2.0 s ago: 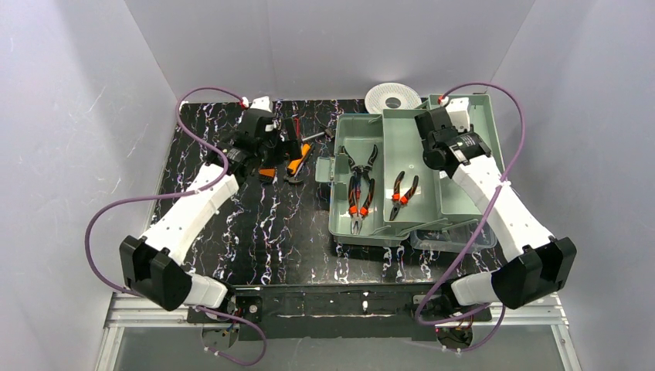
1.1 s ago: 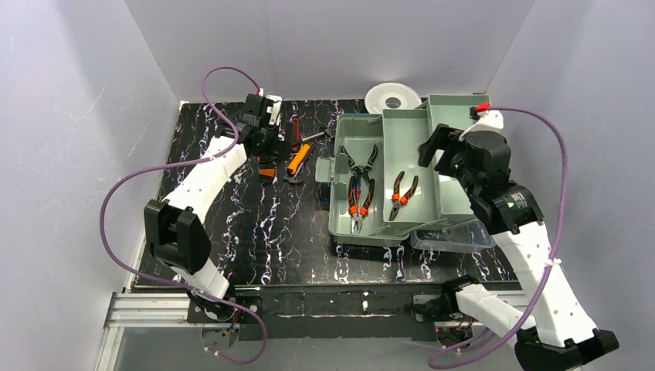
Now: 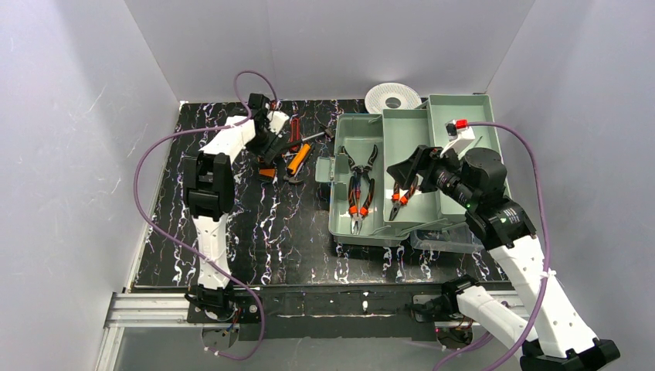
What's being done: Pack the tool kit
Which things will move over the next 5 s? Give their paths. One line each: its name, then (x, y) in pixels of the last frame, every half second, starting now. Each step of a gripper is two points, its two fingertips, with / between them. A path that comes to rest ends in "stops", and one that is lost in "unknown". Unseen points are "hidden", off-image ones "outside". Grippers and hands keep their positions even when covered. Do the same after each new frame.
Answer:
yellow and black screwdriver: hidden hidden (266, 158) (272, 167) (292, 171) (320, 170) (348, 169) (403, 152) hidden (447, 181) (445, 175)
left gripper: (270, 163)/(261, 159) (274, 161)/(264, 158) (271, 159)/(262, 156) (277, 167)/(269, 167) (295, 171)/(288, 174) (318, 171)/(315, 176) (342, 172)/(341, 178) (345, 168)/(339, 179) (317, 171)/(311, 190) (307, 179)/(303, 196) (311, 175)/(307, 191)
right gripper: (388, 170)/(402, 184) (388, 170)/(402, 184) (388, 170)/(402, 184) (377, 172)/(392, 185) (371, 168)/(386, 182) (369, 162)/(382, 176) (368, 155)/(378, 169) (401, 148)/(410, 154) (431, 166)/(440, 168) (441, 184)/(452, 186) (428, 183)/(431, 171)

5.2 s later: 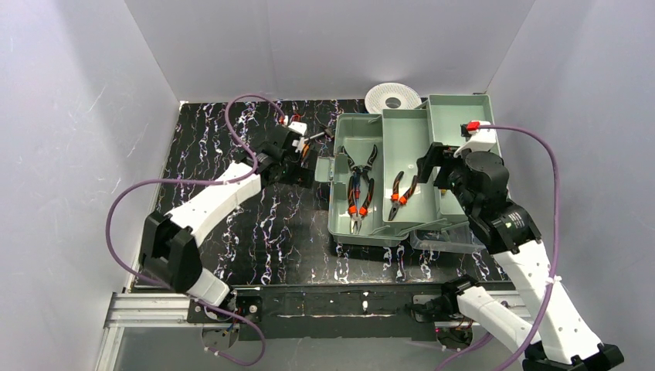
orange utility knife: (299, 159) (299, 159) (299, 159) (299, 159) (299, 160) (300, 161) (300, 162) (299, 161) (296, 158) (301, 155) (319, 150)
left gripper: (314, 172)/(309, 188) (309, 164)/(299, 174) (307, 164)/(294, 171) (305, 164)/(290, 169) (304, 162)/(289, 168) (303, 161)/(289, 167) (303, 160)/(288, 166) (302, 160)/(287, 166) (300, 161)/(289, 166) (302, 163)/(293, 166) (317, 162)/(313, 168)
right gripper: (420, 180)/(419, 161) (409, 182)/(402, 162) (402, 184)/(392, 167) (396, 186)/(384, 170) (394, 186)/(380, 171) (391, 186)/(376, 171) (389, 186)/(373, 170) stops

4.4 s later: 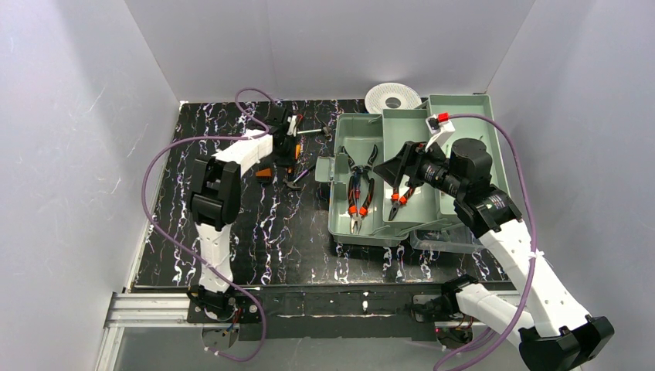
orange utility knife: (296, 156) (315, 151) (343, 148) (381, 146) (402, 149) (411, 155) stops
left gripper: (298, 163)/(289, 166) (313, 162)/(308, 167) (340, 161)/(337, 167) (378, 158)/(375, 164) (401, 157)/(397, 164) (384, 133)/(389, 153) (293, 161)/(276, 170) (280, 167)/(258, 174) (277, 168)/(257, 173) (275, 168)/(261, 172) (280, 164)/(269, 170)
right gripper: (390, 185)/(374, 169) (388, 185)/(370, 170) (395, 183)/(378, 165) (413, 177)/(399, 155) (428, 178)/(420, 153) (428, 179)/(421, 154) (425, 180)/(417, 155) (423, 181)/(414, 155) (421, 181)/(412, 157) stops

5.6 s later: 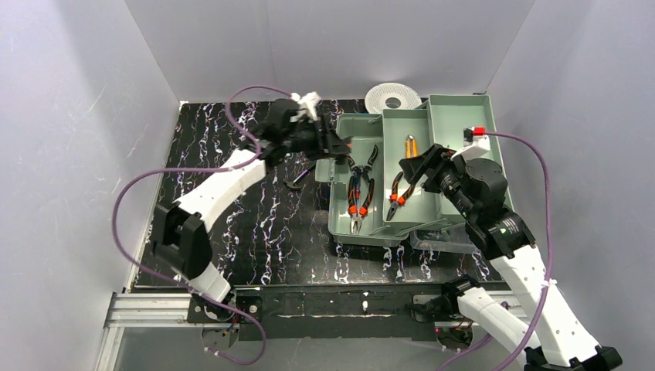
hex key set in orange holder: (346, 145) (400, 153) (407, 162) (399, 171) (425, 163) (461, 137) (467, 140) hidden hidden (467, 140) (467, 141)
left gripper: (347, 142)/(346, 153) (400, 153)/(397, 163) (407, 163)/(404, 172) (399, 173)/(396, 183) (375, 157)/(390, 184) (348, 177)/(338, 202) (331, 183)/(326, 206) (336, 195)/(331, 217) (343, 195)/(338, 216) (346, 195)/(342, 213) (345, 195)/(338, 209)
right gripper: (410, 182)/(399, 162) (430, 179)/(423, 155) (420, 173)/(414, 156) (408, 176)/(403, 165) (429, 168)/(424, 159) (465, 140)/(457, 129) (470, 142)/(451, 119) (446, 167)/(422, 146) (426, 170)/(406, 152) (424, 175)/(407, 154) (427, 177)/(410, 155)

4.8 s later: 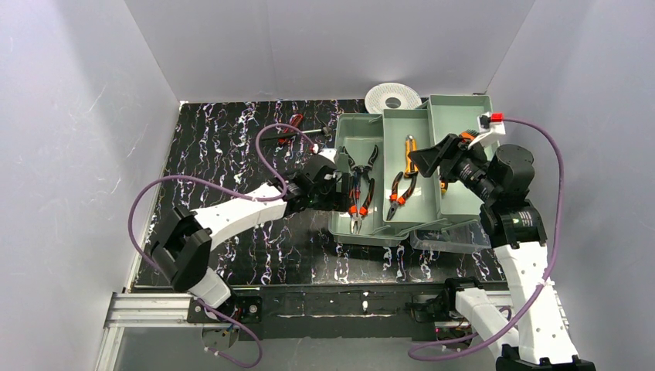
green toolbox with clear lid: (411, 171) (410, 174) (392, 184) (376, 182) (366, 181) (363, 181) (361, 181) (360, 179) (359, 176) (355, 173) (339, 172)
yellow and black screwdriver: (444, 171) (442, 173) (417, 185) (400, 180) (385, 177) (382, 177) (382, 177) (371, 174) (357, 172) (336, 173) (312, 178)
black and yellow screwdriver: hidden hidden (440, 172) (424, 167) (411, 162) (407, 161) (405, 162) (395, 160) (382, 158) (367, 157) hidden
orange utility knife: (411, 156) (409, 157) (388, 167) (370, 165) (356, 164) (352, 165) (351, 165) (347, 163) (344, 162) hidden hidden
hex key set in orange holder: (467, 140) (467, 142) hidden (423, 147) (409, 143) (404, 143) (402, 143) (393, 141) (381, 139) (367, 137) hidden
small orange and black pliers: (400, 196) (397, 196) (374, 206) (357, 205) (348, 204) (344, 205) (343, 206) (336, 204) (329, 202) (321, 202) hidden
large orange and black pliers: (359, 205) (356, 204) (336, 213) (322, 215) (312, 216) (308, 217) (306, 218) (305, 217) (305, 216) (306, 215) hidden
black-handled pliers: (358, 167) (358, 167) (340, 173) (323, 175) (310, 177) (306, 178) (304, 179) (304, 178) (304, 177) (305, 177) hidden
left gripper: (349, 194)/(345, 210) (339, 197)/(329, 208) (317, 208)/(307, 219) (303, 211)/(293, 221) (292, 215)/(281, 226) (287, 218)/(277, 228) (286, 219)/(275, 230) (286, 218)/(275, 228) stops
right gripper: (426, 176)/(408, 155) (429, 177)/(413, 155) (432, 174)/(419, 153) (447, 153)/(443, 138) (470, 176)/(464, 165) (461, 194)/(453, 178) (450, 205)/(441, 185) (443, 192)/(437, 179) (433, 178)/(429, 161) (402, 167)/(400, 129) (337, 172)/(333, 132)

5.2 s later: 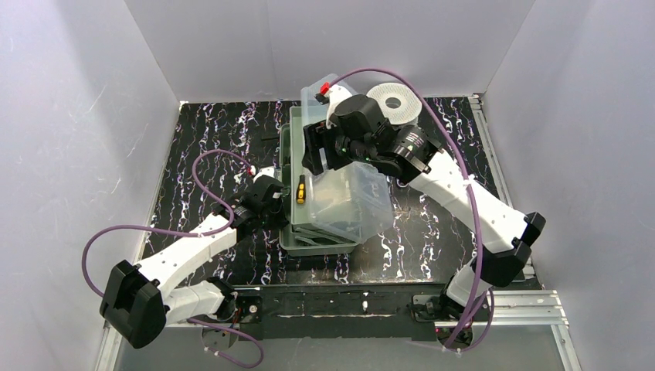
green toolbox with clear lid: (333, 172) (324, 176) stops
left gripper: (290, 215)/(279, 225) (281, 205)/(273, 221) (264, 197)/(259, 212) (259, 199)/(255, 210) (261, 204)/(256, 210) (275, 208)/(270, 214) (278, 209)/(275, 215) (278, 207)/(275, 213) (280, 201)/(278, 207) (276, 176)/(274, 184) (278, 173)/(275, 180)
right gripper: (310, 174)/(305, 133) (332, 173)/(330, 130) (348, 174)/(351, 133) (344, 175)/(349, 137) (338, 174)/(344, 138) (356, 171)/(366, 135) (365, 170)/(376, 134) (368, 170)/(378, 137) (369, 172)/(378, 142) (368, 185)/(371, 158) (367, 189)/(369, 162)

